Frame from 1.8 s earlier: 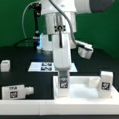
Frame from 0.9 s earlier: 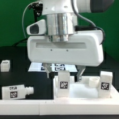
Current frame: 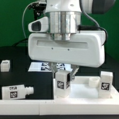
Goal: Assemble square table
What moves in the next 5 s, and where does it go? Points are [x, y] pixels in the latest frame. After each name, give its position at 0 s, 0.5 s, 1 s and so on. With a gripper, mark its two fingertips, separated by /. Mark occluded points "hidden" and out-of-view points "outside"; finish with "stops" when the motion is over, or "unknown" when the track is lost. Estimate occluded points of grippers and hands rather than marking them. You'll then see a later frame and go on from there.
gripper: [59, 79]/[69, 80] [63, 79]/[65, 82] [62, 78]/[69, 83] [56, 79]/[76, 82] [54, 80]/[77, 80] [58, 80]/[68, 81] [59, 78]/[65, 81] [62, 77]/[61, 80] [64, 78]/[60, 81] [72, 67]/[66, 72] [75, 64]/[69, 70]

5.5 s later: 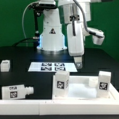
white square tabletop: [80, 90] [80, 90] [80, 90] [80, 90] [77, 86] [74, 82] [72, 80] [70, 77] [69, 74] [64, 72] [61, 72]
white table leg: [62, 85] [62, 85] [62, 85] [62, 85] [60, 81] [57, 78] [68, 75] [78, 72] [89, 70] [86, 65] [84, 63]
white table leg: [104, 85] [104, 85] [104, 85] [104, 85] [100, 80] [96, 76] [92, 70] [87, 64] [83, 58] [70, 55] [61, 54]
gripper: [80, 61]/[80, 67] [84, 62]/[82, 67] [79, 73]/[78, 80] [80, 78]/[80, 86] [80, 81]/[80, 82] [71, 74]/[72, 74] [64, 72]/[64, 72] [52, 69]/[53, 69] [46, 69]/[48, 69] [41, 70]/[43, 70] [45, 73]/[46, 73]

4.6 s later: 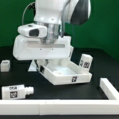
white square tabletop: [63, 72] [61, 72] [63, 73] [66, 75] [78, 79] [81, 81] [82, 87] [81, 89] [81, 90] stops
white table leg: [85, 64] [84, 62] [80, 62] [80, 63] [91, 65] [93, 67] [94, 69] [94, 70] [94, 71] stops
white table leg: [68, 54] [59, 54] [50, 55] [50, 58] [60, 62] [61, 65] [61, 68] [61, 69] [61, 70] stops
gripper: [41, 71]/[42, 71] [46, 73]/[47, 73] [60, 78]/[60, 78] [64, 79]/[64, 79] [80, 86]/[80, 86] [78, 90]/[78, 89] [79, 98]/[79, 97] [81, 98]/[81, 97] [80, 100]/[79, 96] [74, 83]/[76, 78] [56, 82]/[70, 79]

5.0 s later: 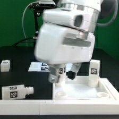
white table leg: [16, 92] [16, 92] [16, 92] [16, 92] [16, 92] [16, 92] [17, 89] [19, 80] [19, 71] [26, 66] [30, 69]
gripper: [56, 82]/[70, 79] [39, 77]/[65, 78] [22, 76]/[46, 82] [24, 76]/[41, 84] [10, 83]/[15, 91] [9, 86]/[12, 94] [10, 89]/[12, 92] [16, 71]/[20, 72] [14, 67]/[21, 68] [19, 63]/[27, 64] [25, 68]/[32, 69]

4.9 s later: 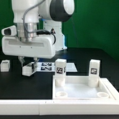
white table leg: [30, 69] [29, 71] [28, 72] [28, 72] [28, 72] [28, 72] [29, 72] [25, 67] [23, 62] [41, 54] [53, 52]
gripper: [25, 67]/[32, 68] [24, 70]/[30, 71] [16, 63]/[32, 64] [14, 65]/[30, 67] [16, 66]/[32, 68] [19, 69]/[34, 72] [21, 70]/[32, 72] [21, 65]/[28, 66] [18, 56]/[25, 57] [35, 47]/[45, 47] [44, 44]/[54, 44]

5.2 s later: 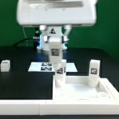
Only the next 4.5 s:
white table leg: [56, 52] [73, 56] [89, 60] [95, 65] [100, 72] [105, 78] [105, 80] [104, 82] stops
gripper: [49, 43]/[60, 43] [66, 41]/[77, 41] [85, 50]/[96, 50] [89, 55]/[100, 55] [98, 65]/[108, 66] [100, 68]/[111, 68] [100, 71]/[110, 71] [99, 74]/[110, 74] [94, 74]/[115, 74] [96, 74]/outside

